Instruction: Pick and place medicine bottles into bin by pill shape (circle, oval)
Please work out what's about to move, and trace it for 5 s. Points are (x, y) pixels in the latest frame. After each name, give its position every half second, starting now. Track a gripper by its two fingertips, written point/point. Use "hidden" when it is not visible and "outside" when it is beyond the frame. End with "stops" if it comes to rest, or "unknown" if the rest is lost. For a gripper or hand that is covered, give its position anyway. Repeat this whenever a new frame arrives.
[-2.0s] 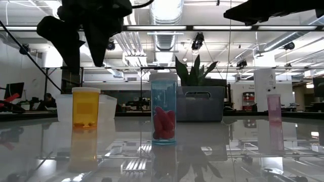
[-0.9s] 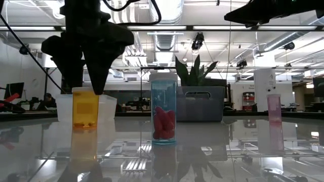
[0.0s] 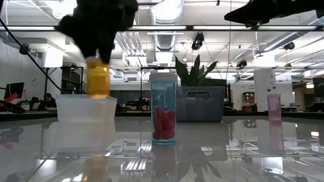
orange pill bottle: (98, 77) (106, 62) (97, 81) (99, 94) (95, 101) (97, 103) (98, 105) (99, 106) stops
robot's left gripper: (95, 65)/(106, 61) (102, 55)/(109, 52) (93, 73)/(100, 73) (95, 85)/(101, 85) (92, 91)/(99, 91) (94, 94)/(101, 94) (95, 95)/(102, 95) (95, 94)/(104, 94) (105, 73)/(114, 71) (143, 41)/(144, 35) (145, 35)/(145, 31)

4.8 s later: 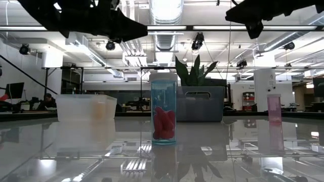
pink pill bottle: (274, 108) (274, 108) (274, 108) (274, 108) (274, 108) (274, 108) (274, 108) (275, 108) (261, 70) (228, 77) (201, 83)
robot's right gripper: (226, 15)/(225, 19) (231, 32)/(231, 35) (272, 55)/(275, 57) (285, 64)/(289, 66) (273, 80)/(284, 81) (272, 93)/(282, 92) (272, 99)/(281, 98) (274, 99)/(279, 98) (260, 60)/(265, 62) (214, 57)/(218, 59) (198, 79)/(201, 80)

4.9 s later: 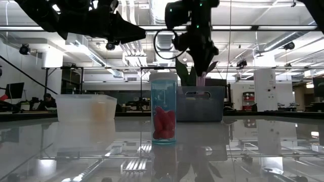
robot's left gripper: (144, 36)/(144, 32) (144, 36)/(144, 32) (144, 36)/(144, 32) (144, 36)/(144, 32) (144, 36)/(144, 32) (144, 36)/(144, 32) (144, 36)/(144, 32) (144, 35)/(144, 31) (144, 29)/(142, 20) (145, 18)/(144, 4) (150, 28)/(151, 13)
robot's right gripper: (201, 76)/(203, 77) (194, 89)/(197, 89) (195, 99)/(197, 99) (194, 100)/(197, 99) (196, 92)/(199, 91) (195, 65)/(198, 66) (190, 46)/(191, 49) (191, 42)/(192, 48) (202, 32)/(200, 38) (210, 20)/(206, 24) (215, 13)/(210, 18)

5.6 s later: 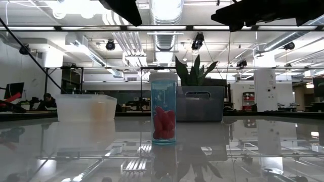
blue bottle with red pills: (164, 108) (164, 108) (164, 108) (164, 108) (164, 108) (164, 107) (159, 89) (135, 31) (105, 41) (85, 72) (82, 78)
robot's left gripper: (139, 24)/(134, 1) (155, 46)/(154, 25) (164, 62)/(170, 42) (160, 82)/(165, 69) (163, 87)/(170, 75) (165, 85)/(168, 78) (166, 70)/(169, 64) (137, 15)/(138, 8) (103, 37)/(106, 33) (83, 65)/(88, 63) (81, 70)/(86, 68)
robot's right gripper: (216, 13)/(211, 18) (215, 12)/(211, 16) (217, 17)/(212, 21) (217, 19)/(212, 23) (217, 20)/(212, 24) (218, 21)/(213, 26) (218, 22)/(213, 26) stops

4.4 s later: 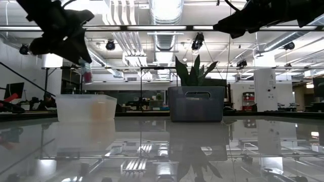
blue bottle with red pills: (86, 71) (83, 76) (79, 82) (82, 86) (83, 93) (79, 103) (78, 106) stops
robot's left gripper: (85, 64)/(90, 61) (81, 70)/(86, 67) (77, 74)/(83, 72) (79, 80)/(83, 79) (83, 85)/(87, 83) (81, 95)/(85, 95) (80, 97)/(85, 97) (76, 96)/(84, 96) (99, 73)/(104, 72) (132, 52)/(129, 51) (133, 53)/(131, 53)
robot's right gripper: (218, 24)/(213, 28) (218, 24)/(213, 28) (218, 24)/(214, 28) (219, 24)/(214, 29) (219, 24)/(214, 29) (219, 24)/(214, 29) (219, 25)/(214, 29) (219, 26)/(214, 31) (220, 29)/(215, 33) (210, 34)/(209, 36) (209, 38)/(209, 40)

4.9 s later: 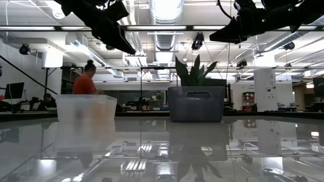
robot's left gripper: (133, 53)/(131, 53) (133, 53)/(132, 52) (132, 60)/(131, 59) (136, 57)/(136, 56) (140, 50)/(141, 47) (143, 45)/(144, 42) (142, 45)/(144, 42) (141, 46)/(142, 44) stops
robot's right gripper: (209, 38)/(209, 40) (208, 36)/(209, 39) (209, 34)/(210, 41) (218, 10)/(218, 22) outside/(239, 9) (272, 21)/(279, 37) (311, 31)/(318, 37) outside outside outside outside

